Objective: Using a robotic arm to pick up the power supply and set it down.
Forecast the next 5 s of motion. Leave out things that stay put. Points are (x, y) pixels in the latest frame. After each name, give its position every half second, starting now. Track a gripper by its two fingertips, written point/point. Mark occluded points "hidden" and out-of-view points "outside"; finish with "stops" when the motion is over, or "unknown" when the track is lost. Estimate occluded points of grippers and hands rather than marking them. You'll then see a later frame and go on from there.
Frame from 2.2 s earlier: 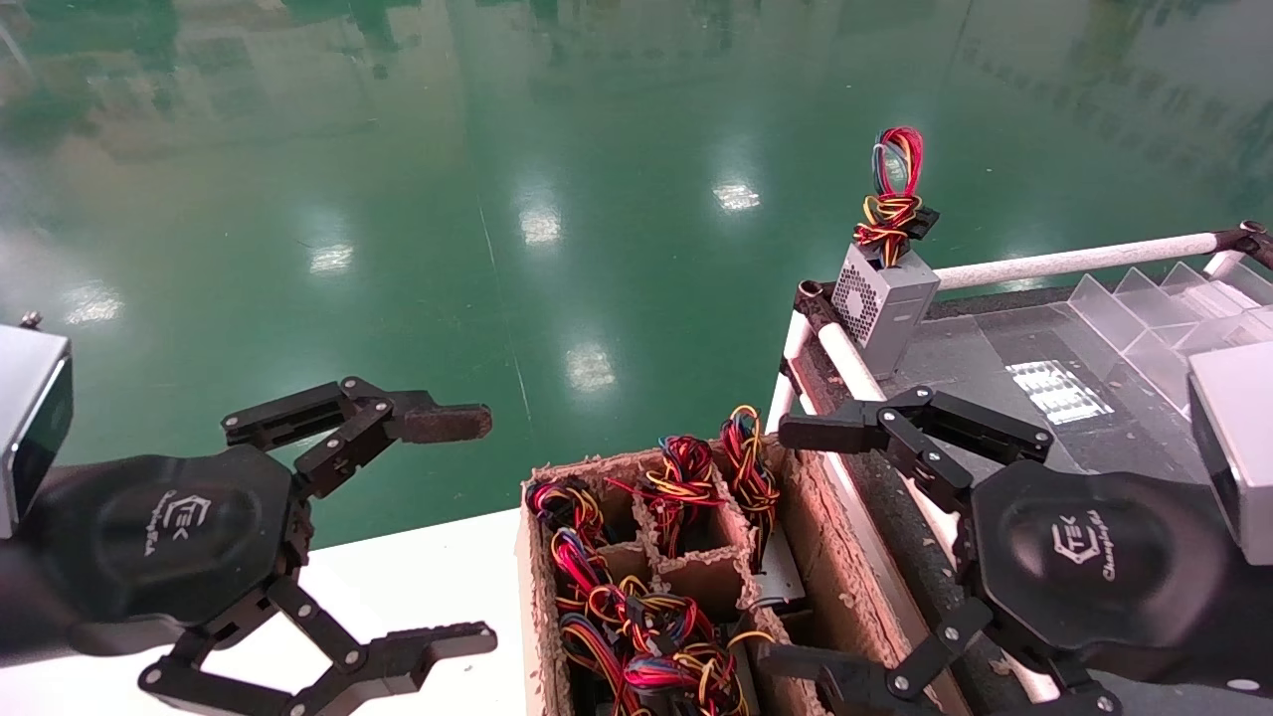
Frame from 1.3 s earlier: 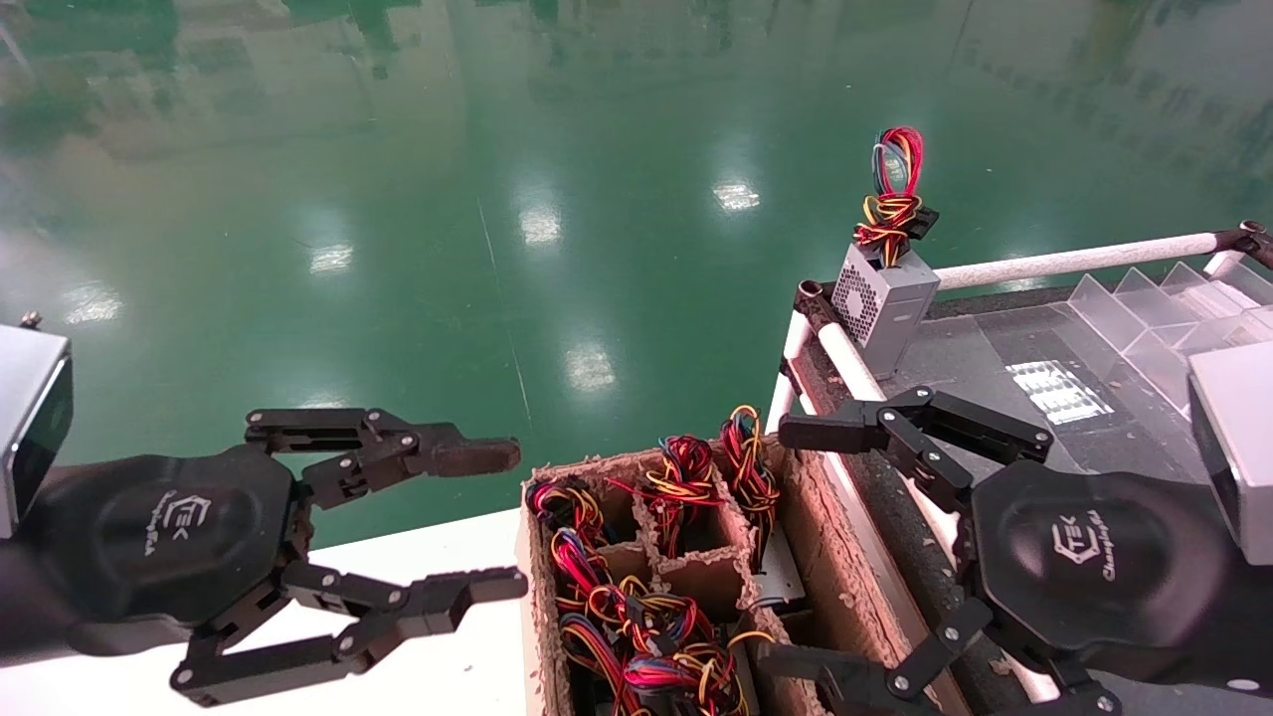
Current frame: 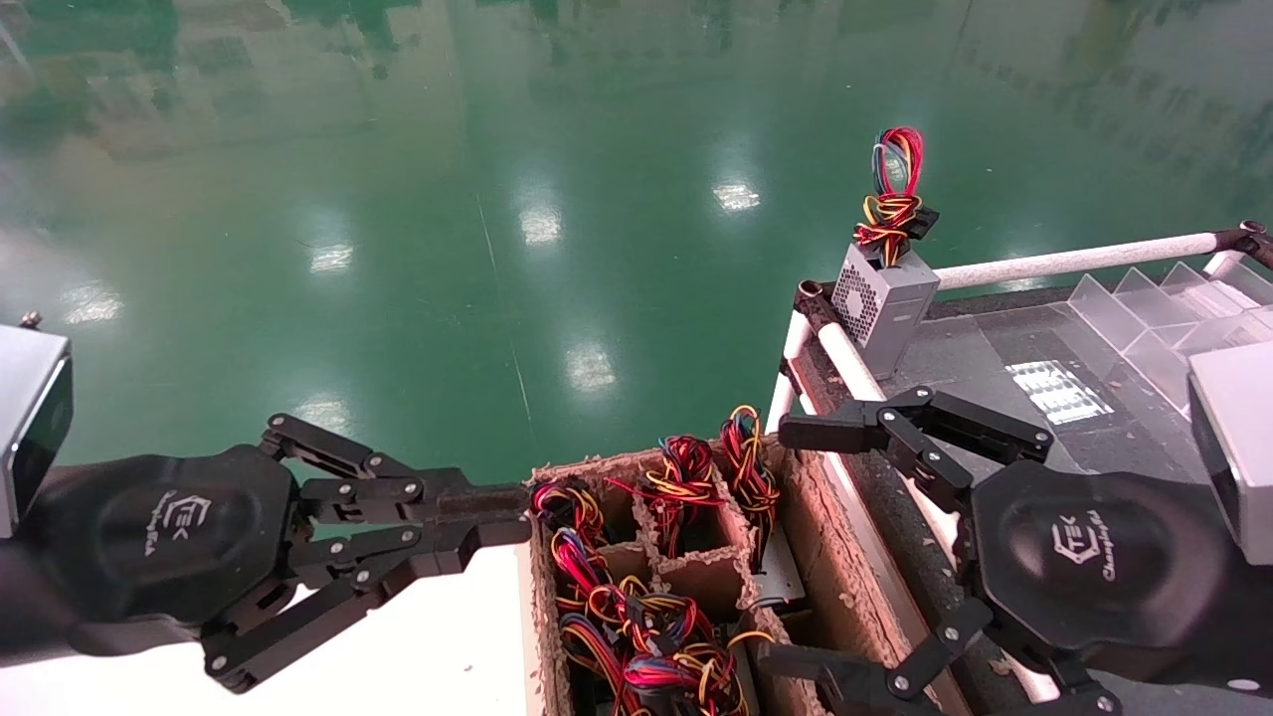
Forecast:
gray power supply with bundled cables: (762, 535) (762, 535) (762, 535) (762, 535) (762, 535) (762, 535) (762, 535) (760, 534) (757, 531) (757, 518) (768, 474)
robot's left gripper: (466, 569)/(465, 557) (464, 589)/(463, 539) (450, 633)/(449, 504) (431, 666)/(434, 483) stops
robot's right gripper: (774, 666)/(778, 485) (794, 618)/(803, 460) (820, 536)/(840, 431) (805, 493)/(835, 419) (760, 470)/(793, 416) (721, 475)/(754, 420) (714, 485)/(741, 433) (714, 479)/(731, 448) (715, 467)/(721, 456) (719, 448)/(723, 440) (736, 380)/(740, 372)

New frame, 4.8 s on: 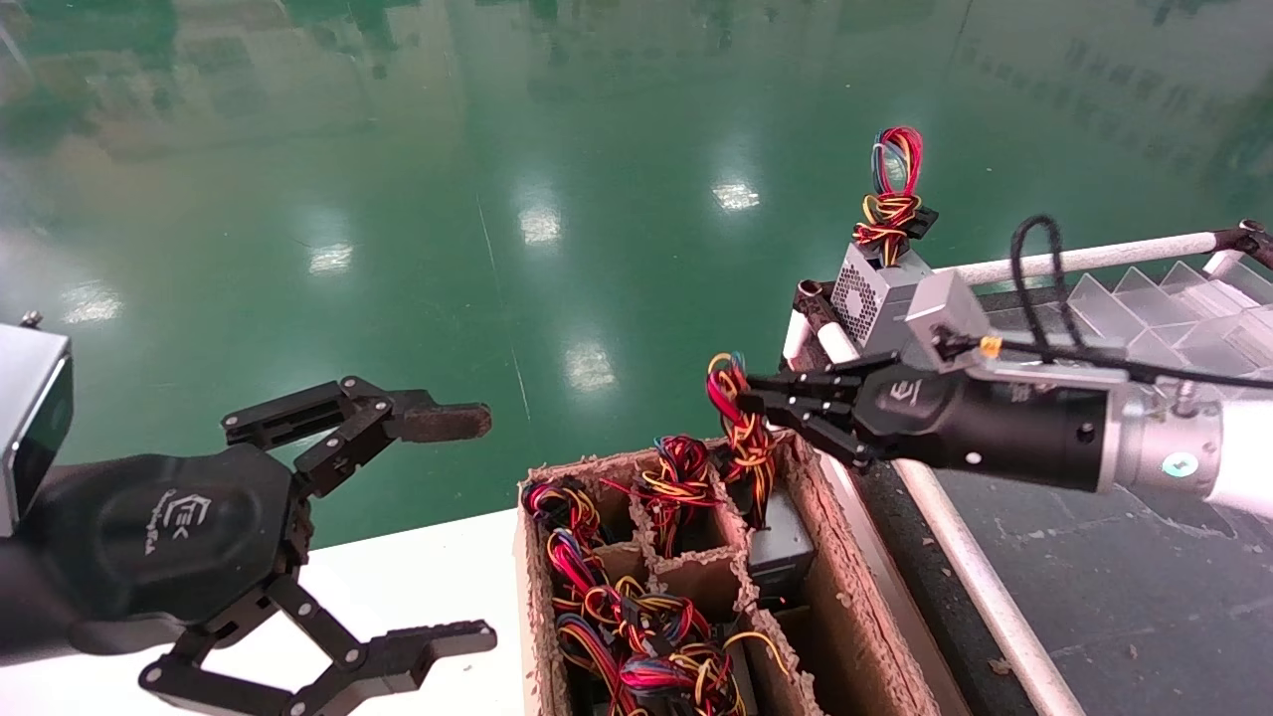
gray power supply with bundled cables: (760, 501) (780, 434) (831, 364) (929, 322) (1047, 299) (1067, 300) (1090, 293) (1094, 287) (1057, 290) (1020, 294) (996, 294)
robot's right gripper: (726, 415)/(729, 408) (768, 312)/(771, 304) (855, 222)/(859, 213) (974, 172)/(980, 164) (1111, 160)/(1118, 153) (1141, 164)/(1148, 157) (1153, 162)/(1161, 156) (1160, 172)/(1168, 167) (1123, 171)/(1130, 166) (1074, 175)/(1081, 171) (1011, 199)/(1017, 194)

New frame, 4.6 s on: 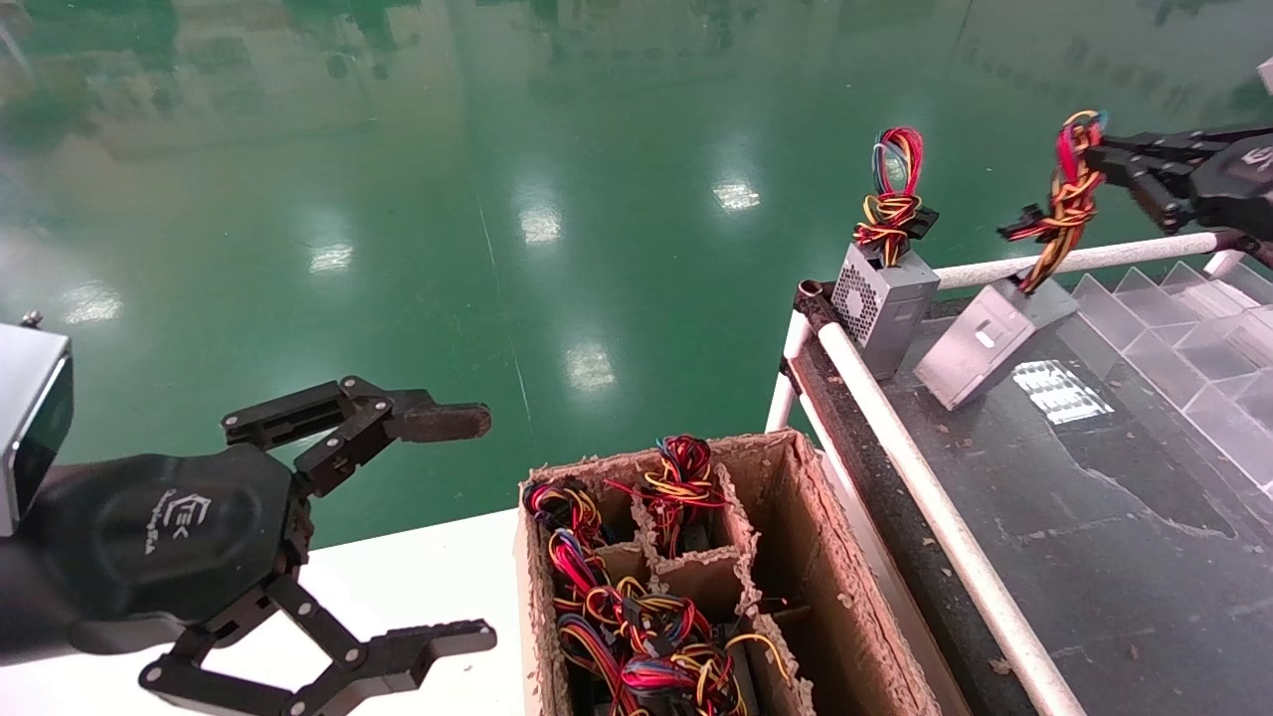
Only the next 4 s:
gray power supply with bundled cables: (1012, 294) (993, 294) (973, 294) (954, 272) (948, 262) stops
robot's right gripper: (1059, 181)/(1066, 176) (1004, 198)/(1010, 193) (980, 182)/(986, 177) (954, 159)/(960, 155) (938, 152)/(944, 147) (936, 154)/(943, 148) (941, 142)/(961, 125) (940, 101)/(990, 59) (890, 143)/(952, 85)

